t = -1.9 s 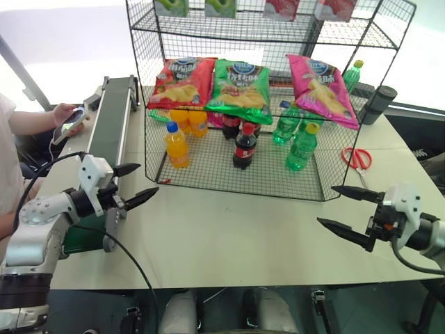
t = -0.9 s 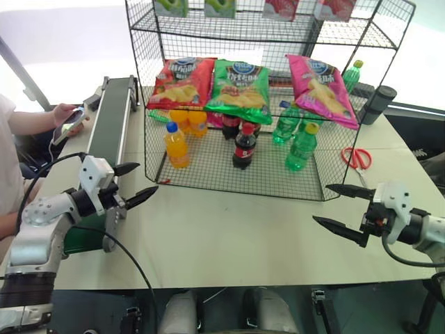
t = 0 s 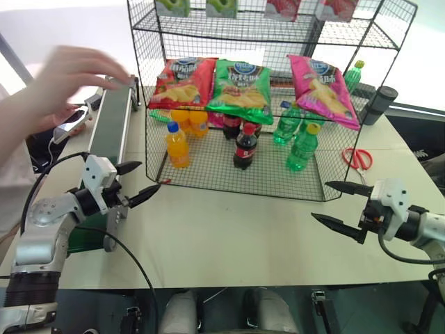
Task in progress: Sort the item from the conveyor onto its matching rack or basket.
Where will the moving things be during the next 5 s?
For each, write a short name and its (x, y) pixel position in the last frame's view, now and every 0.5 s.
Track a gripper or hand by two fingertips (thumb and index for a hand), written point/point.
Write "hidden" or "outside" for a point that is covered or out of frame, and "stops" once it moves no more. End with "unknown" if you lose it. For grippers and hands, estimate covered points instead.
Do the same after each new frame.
pink chip bag: (322, 91) (322, 91) (272, 95) (105, 73) (111, 79) (106, 21) (121, 89) (116, 100) (111, 111) (109, 127) (104, 148)
left gripper: (143, 163)/(161, 184) (143, 163)/(161, 185) (145, 160)/(164, 183) (149, 162)/(168, 184) (152, 162)/(171, 184) (156, 163)/(175, 185) (158, 164)/(175, 186) (135, 164)/(156, 187) (113, 164)/(137, 188) (72, 171)/(94, 198) (66, 172)/(80, 198)
right gripper: (324, 183)/(311, 213) (322, 180)/(308, 210) (320, 178)/(307, 208) (319, 181)/(306, 211) (318, 181)/(305, 212) (317, 182)/(305, 212) (315, 182)/(304, 212) (293, 179)/(282, 209) (271, 177)/(261, 206) (243, 180)/(238, 212) (235, 183)/(231, 217)
hand on the right: (120, 86)/(132, 81) (281, 70)/(289, 56) (278, 63)/(292, 59) (81, 15)/(99, 18) (83, 50)/(91, 44) (104, 32)/(106, 22) (138, 90)/(140, 82) (94, 129)/(98, 126) (50, 167)/(56, 169) (39, 178)/(46, 180) (39, 178)/(46, 179)

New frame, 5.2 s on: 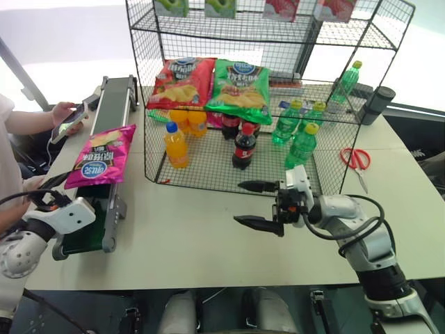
pink chip bag: (102, 157) (101, 166) (99, 170) (112, 165) (194, 192) (214, 197) (242, 188) (332, 115) (331, 96) (325, 84) (319, 86)
left gripper: (74, 170)/(85, 195) (86, 176)/(91, 192) (94, 178)/(93, 185) (109, 173)/(106, 169) (188, 199)/(183, 194) (206, 201)/(201, 196) (203, 199)/(200, 197) (194, 164)/(204, 183) (210, 146)/(224, 167) (213, 138)/(233, 160) (217, 134)/(237, 157)
right gripper: (237, 184)/(233, 218) (238, 186)/(235, 220) (239, 183)/(236, 217) (246, 185)/(244, 217) (255, 196)/(258, 223) (252, 203)/(252, 226) (263, 199)/(259, 207) (334, 136)/(329, 143) (354, 93)/(350, 102) (344, 85)/(339, 94) (337, 89)/(332, 96)

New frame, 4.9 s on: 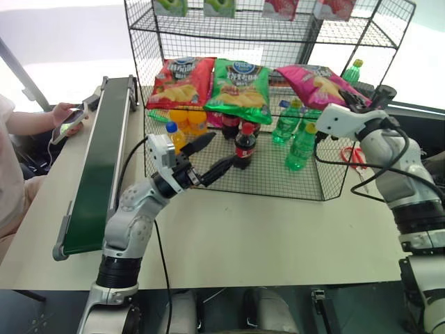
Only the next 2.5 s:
pink chip bag: (321, 88) (311, 81) (304, 81) stops
left gripper: (216, 133)/(236, 156) (219, 138)/(241, 161) (221, 142)/(244, 165) (221, 145)/(243, 168) (222, 147)/(243, 171) (222, 148)/(243, 172)
right gripper: (339, 90)/(334, 97) (329, 83)/(323, 91) (326, 82)/(317, 92) (327, 81)/(316, 93) (329, 80)/(315, 95) (323, 81)/(313, 95)

